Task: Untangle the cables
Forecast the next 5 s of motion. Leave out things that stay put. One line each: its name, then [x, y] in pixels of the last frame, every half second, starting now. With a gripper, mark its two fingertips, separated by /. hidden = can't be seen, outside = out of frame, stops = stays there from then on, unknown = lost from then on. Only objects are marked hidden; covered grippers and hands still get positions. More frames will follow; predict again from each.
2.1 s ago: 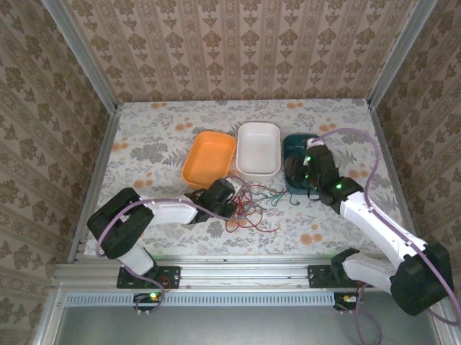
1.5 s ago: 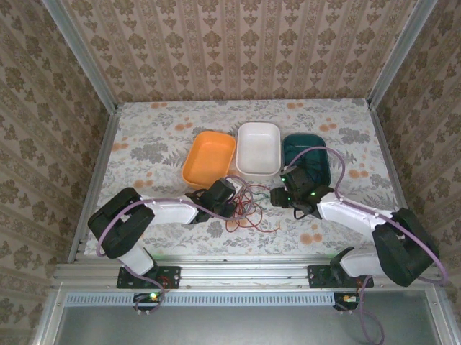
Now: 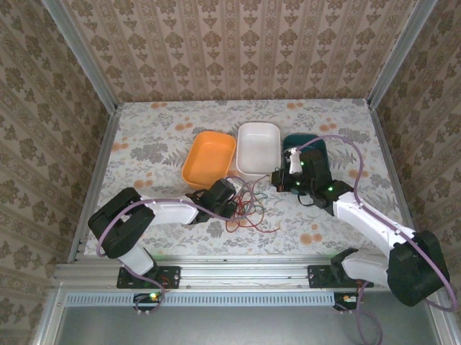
green cable: [264, 190] [274, 185] [275, 182] [272, 181] [269, 182] [269, 184] [271, 180] [267, 165] [260, 155] [256, 150] [256, 150]
red cable: [247, 200] [253, 198] [252, 200] [247, 204] [245, 204] [245, 200] [245, 192] [238, 195] [236, 198] [236, 201] [237, 202]
robot's left gripper: [230, 203]/[231, 203] [230, 202]/[231, 203] [226, 200]/[235, 205] [232, 178]/[247, 190] [254, 169]/[264, 179] [266, 172]/[266, 172] [245, 166]/[245, 166] [229, 178]/[229, 179] [211, 189]/[211, 189] [214, 197]/[214, 197] [216, 201]/[216, 201]
robot's right gripper: [271, 177]/[272, 177] [295, 165]/[296, 165] [294, 170]/[295, 170] [276, 177]/[276, 177] [267, 178]/[267, 178] [266, 180]/[267, 180] [277, 178]/[277, 178] [270, 164]/[270, 164] [254, 146]/[263, 147] [249, 186]/[258, 183] [256, 194]/[266, 192]

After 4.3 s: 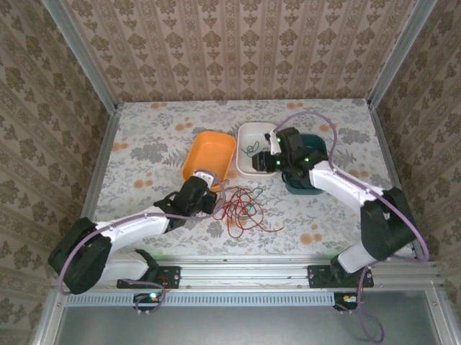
green cable: [251, 202] [251, 203] [252, 205] [254, 204] [258, 205] [261, 203] [271, 198] [287, 177] [278, 163] [256, 163] [255, 164]
red cable: [236, 200] [237, 202] [238, 203] [238, 203] [238, 204] [240, 204] [243, 205] stops
red cable: [251, 213] [251, 213] [251, 213] [253, 213] [254, 214] [255, 215] [259, 216] [261, 213] stops
robot's left gripper: [212, 193]/[212, 193] [216, 200]/[216, 200] [216, 203]/[216, 203] [216, 203]/[216, 203] [216, 204]/[216, 204] [217, 204]/[217, 204] [219, 202]/[219, 202] stops
robot's right gripper: [254, 161]/[264, 161] [254, 197]/[263, 194] [255, 192]/[265, 190] [257, 195]/[267, 194] [261, 196]/[270, 194] [268, 194]/[269, 194] [274, 186]/[275, 186] [310, 158]/[310, 158] [288, 151]/[289, 151] [266, 145]/[275, 146] [258, 204]/[265, 202]

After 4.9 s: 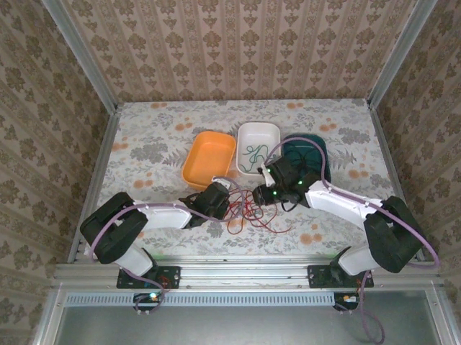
red cable: [245, 204] [245, 204] [245, 203] [249, 195] [250, 194] [251, 194] [252, 193] stops
red cable: [261, 213] [261, 213] [258, 208] [261, 202] [263, 201] [264, 201] [263, 201] [261, 201] stops
red cable: [241, 214] [241, 214] [241, 213] [247, 208] stops
robot's left gripper: [219, 200]/[219, 200] [219, 200]/[219, 200] [220, 200]/[220, 200] [222, 198]/[222, 198] [224, 196]/[224, 196] [224, 196]/[224, 196] [222, 196]/[222, 196] [214, 200]/[214, 200] [211, 199]/[211, 199] [209, 194]/[209, 194] [211, 186]/[227, 197]
robot's right gripper: [256, 196]/[263, 194] [257, 211]/[263, 209] [258, 209]/[259, 209] [269, 190]/[270, 190] [281, 176]/[282, 176] [279, 194]/[280, 193] [287, 198]/[288, 198] [290, 189]/[291, 188] [283, 202]/[284, 201] [290, 195]/[291, 194] [282, 192]/[283, 192]

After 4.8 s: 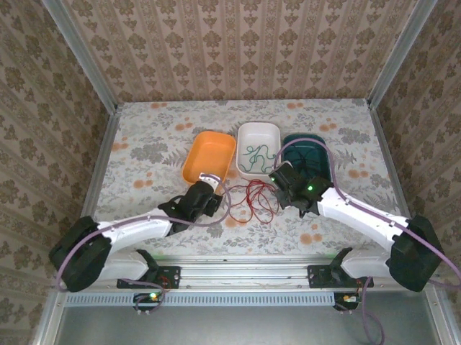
red cable: [256, 193] [255, 192] [254, 190] [252, 190] [248, 196] [246, 198] [246, 198] [246, 199] [246, 199] [246, 198] [247, 194]
red cable: [246, 206] [245, 206] [244, 206] [242, 207] [239, 212] stops
robot's left gripper: [205, 189]/[217, 195] [232, 185]/[246, 199] [248, 190]/[249, 190] [241, 179]/[242, 179] [233, 187]/[233, 187] [237, 189]/[237, 189] [230, 192]/[231, 192] [226, 191]/[229, 193] stops
robot's right gripper: [288, 191]/[289, 191] [278, 194]/[279, 194] [281, 190]/[282, 190] [283, 196]/[283, 196] [294, 193]/[295, 193] [287, 195]/[287, 195] [283, 174]/[284, 174] [268, 152]/[277, 153] [248, 199]/[256, 196] [232, 209]/[238, 206] [237, 199]/[238, 199]

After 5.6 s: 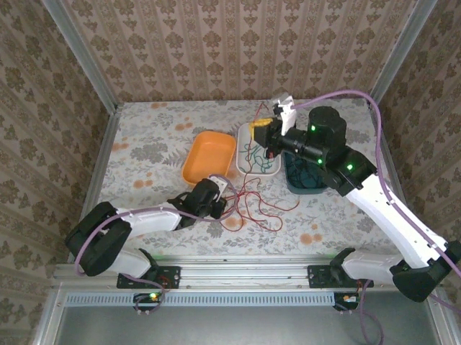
red cable: [251, 152] [245, 125] [239, 98] [233, 70] [222, 113] [214, 149] [197, 147] [204, 153] [209, 160] stops
red cable: [262, 208] [261, 208] [260, 208] [259, 208] [258, 208] [257, 207] [257, 207] [257, 207] [257, 207] [256, 207] [251, 194]
robot's left gripper: [222, 200]/[222, 200] [218, 205]/[219, 206] [218, 205]/[218, 205] [215, 206]/[216, 206] [213, 204]/[214, 204] [209, 199]/[209, 199] [207, 199]/[208, 199] [206, 201]/[207, 201] [206, 201]/[206, 201] [206, 201]/[207, 201] [211, 160]/[212, 160]
robot's right gripper: [250, 126]/[251, 126] [262, 73]/[263, 72] [288, 2]/[289, 2] [227, 30]/[228, 29] [209, 75]/[209, 75] [195, 132]/[195, 131] [177, 112]/[177, 112] [197, 132]/[197, 132] [204, 142]/[204, 142] [213, 145]/[223, 145] [240, 155]/[251, 155]

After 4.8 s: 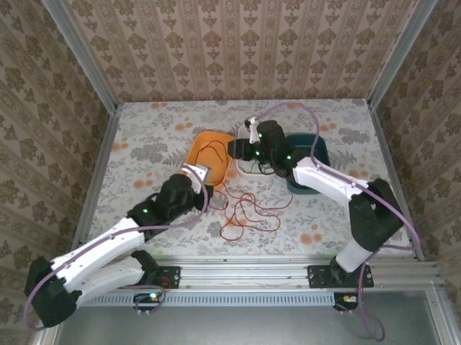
red cable: [254, 206] [249, 183] [256, 187] [265, 191] [262, 187] [256, 180] [240, 160] [216, 131] [216, 144] [216, 157] [215, 162]
red cable: [235, 218] [236, 213] [236, 214] [236, 214] [236, 215] [237, 217] [242, 219] [251, 221] stops
robot's left gripper: [211, 185]/[212, 185] [213, 150]/[213, 150] [236, 170]/[236, 170] [250, 173]/[250, 173] [249, 171]/[250, 171] [247, 171]/[247, 172] [201, 133]/[201, 133] [197, 124]/[197, 124] [191, 143]/[191, 143] [212, 152]/[213, 152] [198, 156]/[210, 159]
robot's right gripper: [229, 146]/[239, 145] [251, 154]/[263, 154] [280, 149]/[293, 151] [261, 181]/[271, 180] [235, 217]/[243, 213] [230, 222]/[231, 221] [241, 222]/[241, 222] [248, 220]/[248, 220] [251, 219]/[252, 218] stops

